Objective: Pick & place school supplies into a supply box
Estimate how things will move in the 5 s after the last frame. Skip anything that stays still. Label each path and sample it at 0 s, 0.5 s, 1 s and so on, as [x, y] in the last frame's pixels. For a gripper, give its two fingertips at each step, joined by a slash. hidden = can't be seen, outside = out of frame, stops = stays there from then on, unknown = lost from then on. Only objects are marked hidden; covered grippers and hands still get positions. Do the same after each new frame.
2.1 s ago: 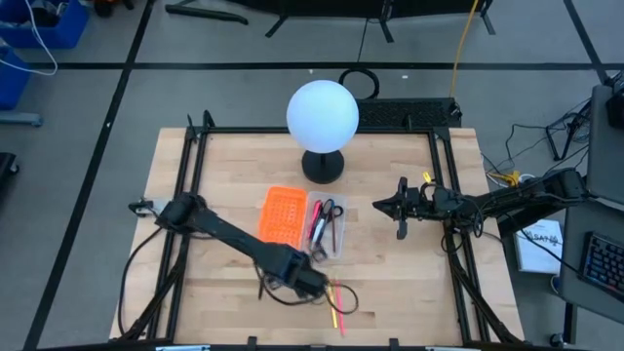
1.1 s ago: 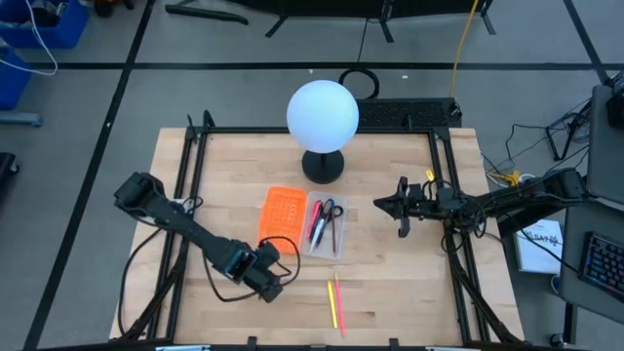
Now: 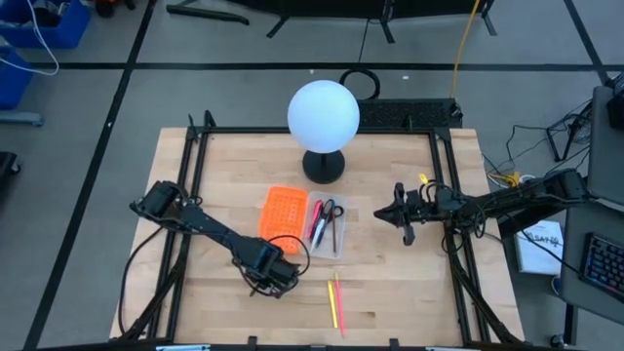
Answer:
black pen: [265, 276] [286, 272] [346, 278] [402, 305] [416, 320] [416, 320] [416, 320] [416, 320] [416, 320] hidden hidden
robot's left gripper: [259, 283]/[261, 284] [279, 285]/[280, 286] [312, 246]/[312, 246] [311, 223]/[311, 223] [305, 249]/[305, 250] [292, 261]/[292, 261] [260, 226]/[260, 226] [249, 222]/[249, 222] [246, 187]/[247, 190] stops
robot's right gripper: [373, 214]/[373, 214] [373, 215]/[373, 215] [374, 214]/[374, 214] [373, 218]/[373, 218] [377, 230]/[377, 230] [377, 237]/[377, 237] [375, 258]/[375, 258] [372, 249]/[372, 249] [387, 295]/[387, 295] [390, 319]/[394, 310] [404, 323]/[410, 310]

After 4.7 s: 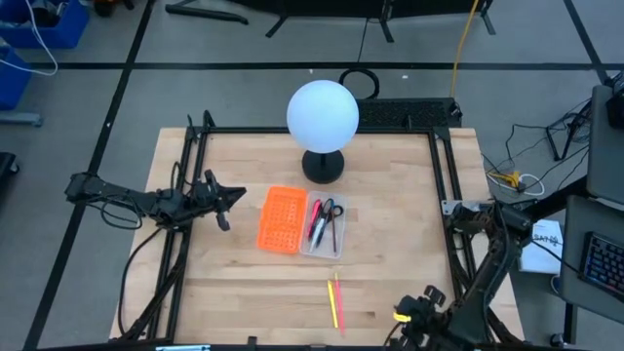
robot's left gripper: [246, 188]/[246, 190] [246, 189]/[247, 191] [246, 189]/[247, 191] [246, 189]/[247, 191] [246, 189]/[247, 191] [247, 192]/[248, 194] [248, 193]/[248, 195] [248, 194]/[249, 196] [249, 196]/[249, 198] [250, 202]/[250, 203] [250, 202]/[250, 204]
robot's right gripper: [401, 322]/[407, 310] [406, 316]/[412, 304] [406, 320]/[411, 308] [403, 319]/[410, 308] [410, 317]/[417, 307] [417, 302]/[418, 300] [403, 301]/[404, 299] [382, 283]/[382, 282] [377, 267]/[377, 266] [348, 253]/[347, 252] [321, 224]/[320, 223]

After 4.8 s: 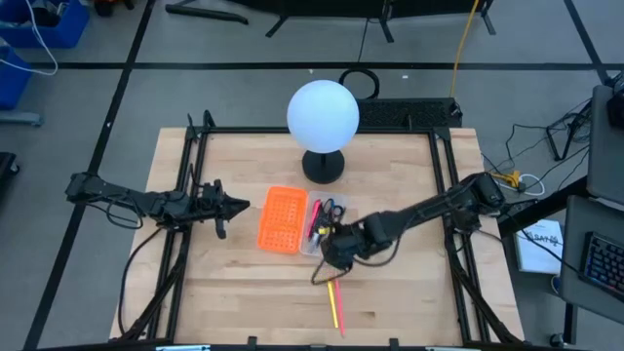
robot's left gripper: [250, 203]/[250, 204] [249, 199]/[250, 201] [249, 199]/[250, 201] [249, 200]/[250, 202] [249, 196]/[249, 198] stops
robot's right gripper: [330, 235]/[329, 234] [312, 229]/[311, 228] [317, 232]/[316, 231] [319, 227]/[314, 225] [315, 240]/[311, 233] [334, 286]/[334, 285] [340, 290]/[340, 290] [352, 256]/[352, 256] [357, 238]/[357, 238] [350, 243]/[350, 243] [331, 280]/[331, 280]

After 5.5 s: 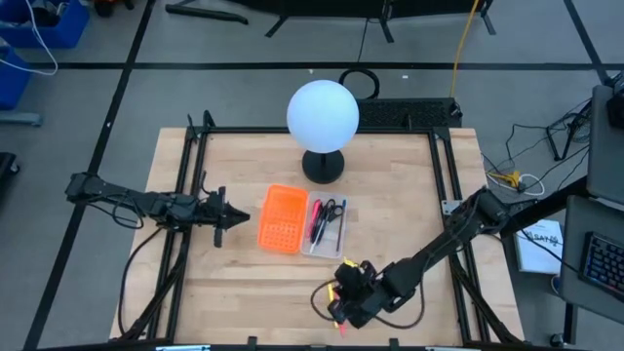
pink pencil: [339, 305] [339, 305] [339, 305] [339, 305] [339, 305] [339, 305] [354, 297] [358, 294] [356, 291] [347, 274] [328, 238]
robot's right gripper: [332, 289]/[332, 289] [340, 278]/[343, 275] [333, 276]/[341, 271] [329, 281]/[337, 275] [333, 275]/[341, 270] [335, 281]/[343, 276] [352, 276]/[356, 272] [348, 271]/[351, 269] [341, 272]/[341, 271] [328, 267]/[328, 267] [319, 199]/[319, 199]

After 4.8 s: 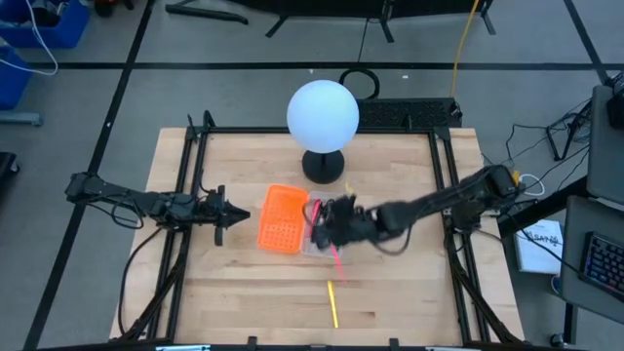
pink pencil: [334, 253] [319, 217] [330, 220] [335, 225] stops
robot's left gripper: [251, 214]/[251, 216] [251, 213]/[251, 215] [251, 211]/[251, 213] [251, 211]/[251, 213] [251, 211]/[251, 213] [251, 211]/[251, 213] [251, 211]/[251, 213] [251, 223]/[250, 225] [252, 218]/[252, 220] [252, 211]/[252, 213] [277, 227]/[277, 229]
robot's right gripper: [320, 225]/[320, 225] [314, 189]/[315, 189] [327, 195]/[327, 195] [333, 199]/[334, 199] [330, 204]/[335, 204] [327, 209]/[334, 208] [330, 204]/[335, 197] [347, 210]/[348, 210] [369, 211]/[369, 211] [377, 214]/[377, 214] [379, 214]/[379, 214]

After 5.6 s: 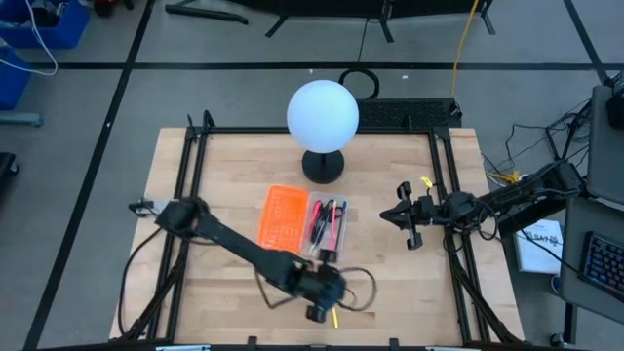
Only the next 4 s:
yellow pen: [332, 304] [332, 304] [332, 304] [332, 304] hidden hidden [325, 299] hidden [316, 289]
robot's left gripper: [340, 280]/[339, 290] [347, 297]/[335, 309] [347, 305]/[333, 313] [342, 308]/[328, 315] [335, 310]/[321, 318] [324, 311]/[322, 312] [321, 307]/[320, 308] [320, 303]/[319, 303] [314, 292]/[314, 292]

